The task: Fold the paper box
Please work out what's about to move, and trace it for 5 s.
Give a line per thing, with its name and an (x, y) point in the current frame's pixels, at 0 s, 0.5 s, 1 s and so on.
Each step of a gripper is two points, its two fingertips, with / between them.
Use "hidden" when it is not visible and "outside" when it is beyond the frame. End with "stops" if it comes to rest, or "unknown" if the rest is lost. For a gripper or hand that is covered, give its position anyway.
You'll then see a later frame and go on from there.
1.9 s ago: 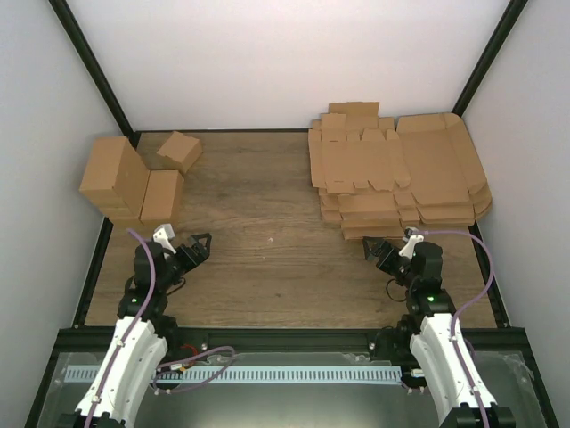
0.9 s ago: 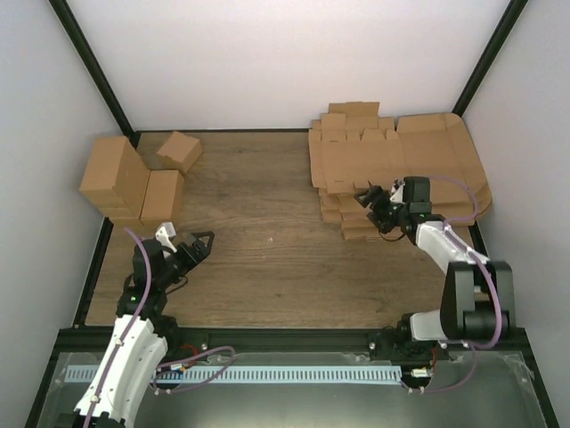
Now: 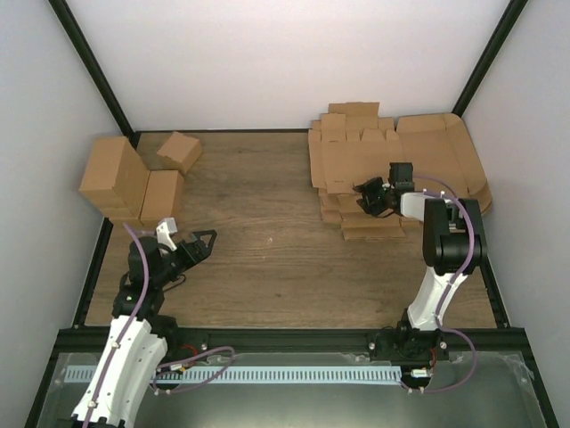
flat cardboard box blank: (356, 159) (354, 157) (336, 190) (318, 224) (314, 227) (312, 227) (313, 225) (312, 224) (307, 227) (309, 243) (303, 270)
robot's left gripper: (197, 243)/(216, 232) (198, 244)/(216, 233) (213, 242)/(228, 230) (241, 248)/(255, 235) (246, 255)/(262, 241) (256, 250)/(270, 239) (272, 240)/(282, 233) (275, 230)/(275, 230) (259, 225)/(259, 225) (271, 229)/(271, 229) (274, 242)/(274, 242)
robot's right gripper: (355, 188)/(359, 200) (354, 190)/(354, 190) (343, 182)/(344, 183) (335, 257)/(336, 260) (334, 251)/(351, 261) (327, 242)/(345, 246) (319, 248)/(335, 252) (319, 246)/(334, 250) (323, 223)/(341, 224) (325, 217)/(342, 215) (326, 217)/(344, 213)

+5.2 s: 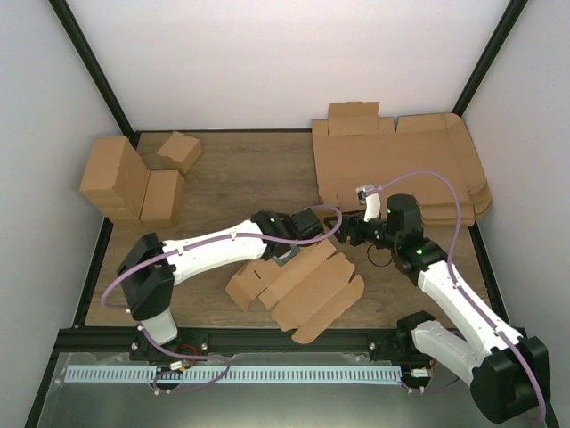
flat cardboard box blank: (300, 283) (297, 273) (291, 267) (286, 265) (286, 267) (288, 270) (289, 274) (289, 276) (288, 277) (284, 274) (283, 273)
robot's left gripper: (276, 240)/(276, 240) (285, 230)/(285, 230) (278, 229)/(278, 229) (275, 228)/(275, 228) (278, 231)/(278, 231) (279, 235)/(279, 235) (279, 238)/(279, 238) (280, 238)/(280, 238) (283, 241)/(285, 248) (286, 227)/(306, 257) (274, 218)/(294, 235)
robot's right gripper: (325, 220)/(342, 215) (328, 231)/(344, 226) (336, 235)/(354, 224) (334, 224)/(346, 226) (322, 222)/(328, 230) (319, 221)/(324, 231) (319, 223)/(323, 235) (316, 226)/(319, 236) (316, 231)/(317, 232) stops

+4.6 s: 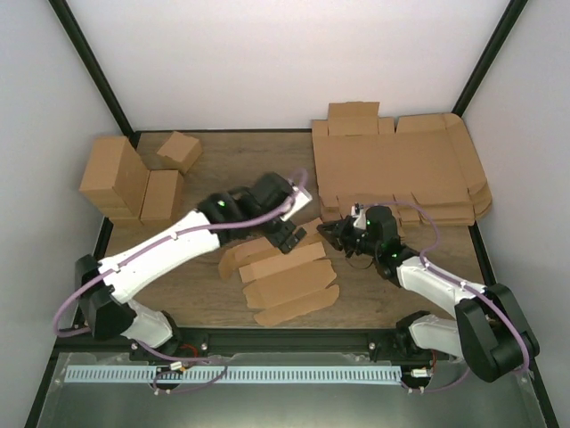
flat cardboard box blank: (283, 273) (283, 273) (284, 274) (285, 278) (285, 280) (287, 282) (288, 283) (294, 284) (298, 285) (301, 290) (306, 299)
robot's left gripper: (278, 210)/(302, 236) (279, 226)/(295, 241) (276, 242)/(290, 256) (274, 243)/(288, 257) (275, 244)/(288, 257) (273, 249)/(286, 261) (275, 252)/(285, 262) (276, 254)/(287, 266) (279, 258)/(290, 270) (283, 257)/(294, 270) (284, 258)/(299, 275)
robot's right gripper: (318, 227)/(318, 228) (318, 229)/(318, 230) (317, 232)/(318, 233) (315, 234)/(316, 235) (317, 239)/(318, 240) (317, 240)/(318, 241) (318, 240)/(322, 245) (324, 236)/(331, 239) (322, 227)/(330, 229) (312, 222)/(318, 225) (317, 246)/(322, 248)

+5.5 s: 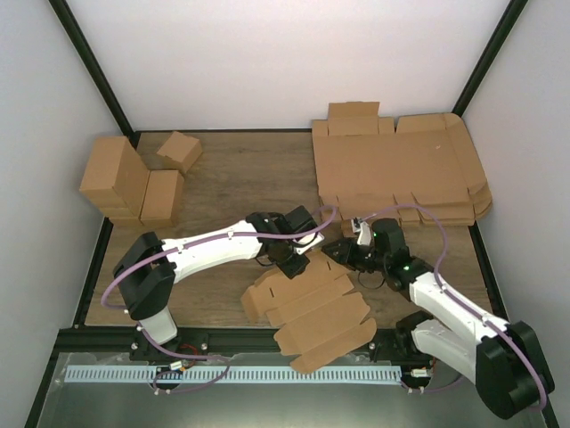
flat cardboard box blank: (311, 309) (308, 294) (296, 272) (294, 270) (293, 272) (288, 271) (289, 272) stops
robot's left gripper: (294, 263)/(301, 271) (285, 257)/(285, 257) (268, 236)/(268, 236) (269, 237)/(270, 238) (271, 239)/(271, 240) (268, 241)/(268, 241) (268, 240)/(268, 240) (268, 241)/(268, 241) (267, 240)/(267, 240) (265, 246)/(265, 246) (266, 246)/(266, 246)
robot's right gripper: (322, 249)/(328, 252) (326, 254)/(332, 257) (325, 254)/(332, 256) (324, 238)/(324, 238) (321, 241)/(322, 241) (312, 238)/(312, 238) (305, 243)/(305, 243) (318, 244)/(318, 244) (323, 250)/(323, 250) (321, 254)/(321, 254) (317, 242)/(319, 242)

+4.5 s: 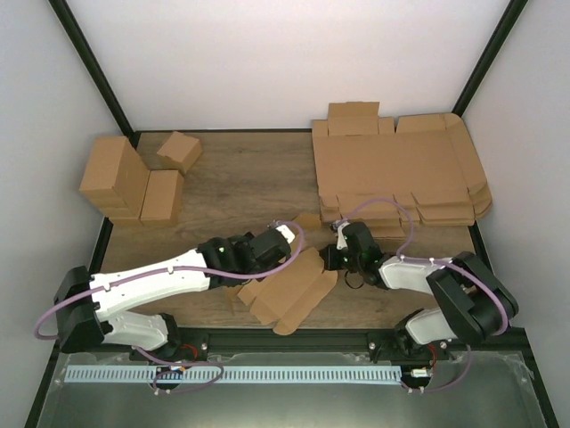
flat cardboard box blank: (287, 276) (291, 276) (291, 277) (288, 277) (289, 280) (289, 281) (288, 281) (289, 283) (296, 287) (301, 297) (300, 299)
robot's left gripper: (265, 247)/(265, 247) (266, 246)/(266, 246) (267, 247)/(267, 247) (267, 248)/(267, 248) (271, 248)/(271, 248) (271, 249)/(271, 249) (271, 248)/(271, 248) (273, 250)/(273, 250) (276, 255)/(276, 255) (276, 268)/(276, 268) (275, 265)/(275, 265)
robot's right gripper: (320, 253)/(321, 253) (317, 241)/(318, 241) (318, 236)/(318, 235) (309, 237)/(310, 236) (307, 247)/(307, 246) (320, 246)/(321, 246) (310, 247)/(310, 246) (306, 255)/(306, 254) (307, 257)/(307, 256) (309, 258)/(310, 257) (313, 248)/(316, 247)

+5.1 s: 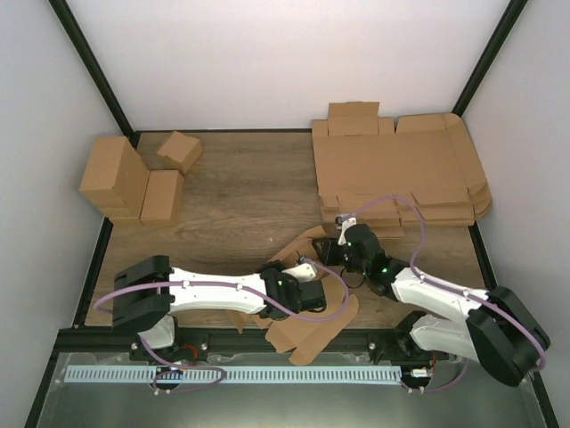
flat cardboard box blank: (299, 299) (301, 300) (301, 300) (300, 300) (300, 296) (303, 286) (293, 270) (290, 271) (291, 273) (293, 276) (297, 276)
robot's left gripper: (276, 265)/(276, 265) (278, 265)/(278, 265) (281, 265)/(281, 265) (282, 264)/(282, 264) (279, 253)/(300, 282) (262, 225)/(290, 242) (259, 222)/(285, 236) (255, 241)/(278, 253) (266, 252)/(286, 262) (270, 254)/(286, 263) (271, 256)/(284, 264)
robot's right gripper: (313, 242)/(322, 242) (306, 235)/(316, 248) (300, 242)/(304, 253) (298, 245)/(299, 249) (301, 249)/(302, 250) (302, 243)/(303, 244) (291, 237)/(291, 237) (288, 236)/(288, 236) (289, 239)/(289, 239) stops

